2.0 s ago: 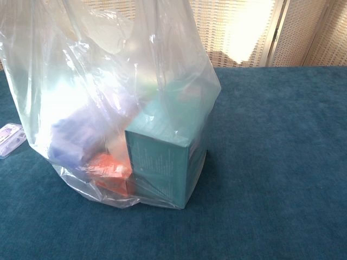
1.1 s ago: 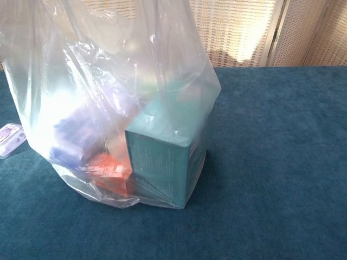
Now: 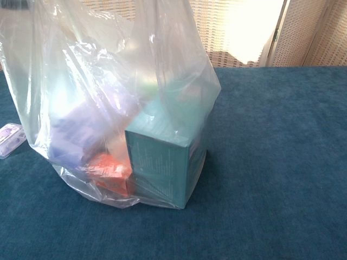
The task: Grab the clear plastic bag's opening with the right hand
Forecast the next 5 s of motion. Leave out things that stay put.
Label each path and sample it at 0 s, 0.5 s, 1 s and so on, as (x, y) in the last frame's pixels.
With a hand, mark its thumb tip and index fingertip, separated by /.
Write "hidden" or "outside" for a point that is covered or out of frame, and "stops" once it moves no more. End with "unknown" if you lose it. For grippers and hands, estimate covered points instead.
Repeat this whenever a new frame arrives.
left robot hand: (28, 5)/(35, 0) outside (68, 17)/(76, 0) (66, 41)/(82, 9) (42, 0)/(54, 0) outside outside outside outside outside outside
right robot hand: outside outside outside outside outside outside outside (343, 123)/(297, 19) (286, 81)/(258, 0) (247, 90)/(200, 0) (230, 102)/(165, 0)

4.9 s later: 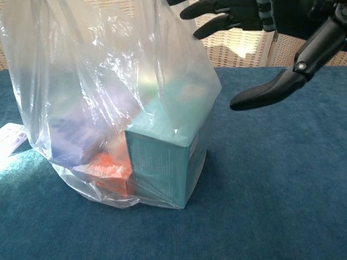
clear plastic bag: (113, 97) (113, 97) (111, 99) (111, 101) (112, 104) (113, 105) (113, 103) (107, 105) (108, 111) (111, 116) (111, 116)
teal box: (170, 140) (170, 140) (170, 140) (170, 140) (170, 140) (171, 140) (171, 140) (161, 141) (156, 141) (153, 141) (152, 141)
orange box: (115, 164) (115, 164) (115, 164) (115, 164) (116, 164) (117, 164) (115, 166) (107, 171) (104, 173) stops
purple packet: (88, 127) (88, 127) (88, 127) (89, 127) (92, 127) (93, 128) (91, 130) (79, 135) (75, 136) (72, 137) (70, 137)
right robot hand: (231, 105)/(165, 0) (227, 91)/(165, 0) (182, 65)/(131, 0) (141, 49)/(100, 0) (137, 64)/(94, 0) (99, 53)/(68, 0) (81, 33)/(56, 0) (58, 11)/(39, 0) (33, 3)/(20, 0) (8, 2)/(5, 0) (1, 0)/(5, 0)

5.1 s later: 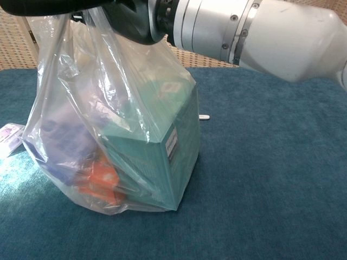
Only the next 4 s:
clear plastic bag: (111, 115) (111, 115) (111, 118) (112, 121) (113, 119) (117, 109) (126, 97) (121, 73) (120, 57)
teal box: (152, 140) (152, 140) (153, 141) (155, 144) (155, 143) (158, 134) (170, 118) (167, 89) (172, 71)
orange box: (103, 174) (103, 174) (102, 174) (101, 174) (101, 174) (108, 169) (126, 158) (115, 131) (116, 119)
purple packet: (70, 136) (69, 136) (68, 137) (68, 138) (68, 138) (73, 133) (84, 120) (72, 92) (68, 75)
right robot hand: (0, 0)/(5, 0) (11, 0)/(22, 0) (27, 0)/(33, 0) (36, 0)/(45, 0) (43, 0)/(53, 0) (46, 0)/(56, 0) outside outside outside

